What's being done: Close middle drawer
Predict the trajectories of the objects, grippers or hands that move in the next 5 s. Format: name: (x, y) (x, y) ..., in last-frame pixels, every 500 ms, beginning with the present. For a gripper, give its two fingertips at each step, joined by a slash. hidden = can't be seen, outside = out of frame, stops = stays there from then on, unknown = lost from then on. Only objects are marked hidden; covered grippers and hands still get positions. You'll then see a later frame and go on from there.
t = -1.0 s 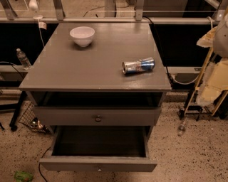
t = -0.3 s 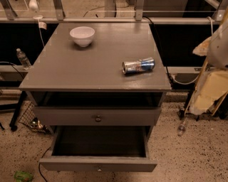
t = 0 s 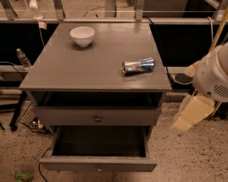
robot gripper: (185, 72)/(175, 131) (161, 106)/(147, 154) (152, 125)/(137, 167) (154, 130)/(138, 168) (157, 141)/(140, 172) (158, 150)/(143, 176) (157, 159)/(141, 180) (153, 165)/(137, 181) (146, 167)/(129, 181) (147, 166)/(136, 179) (146, 165)/(138, 175)

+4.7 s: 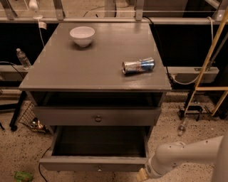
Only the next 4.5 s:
gray drawer with round knob: (99, 149) (100, 147) (100, 145) (100, 143) (100, 141) (100, 139) (101, 132) (102, 128) stops
robot gripper: (148, 166)/(138, 178) (146, 164)/(138, 173) (144, 162)/(138, 168) (140, 159)/(136, 163) (136, 156)/(133, 160) (134, 153)/(131, 157) (131, 145)/(127, 149) (128, 138)/(125, 142) (127, 137)/(124, 141) (126, 137)/(123, 140)

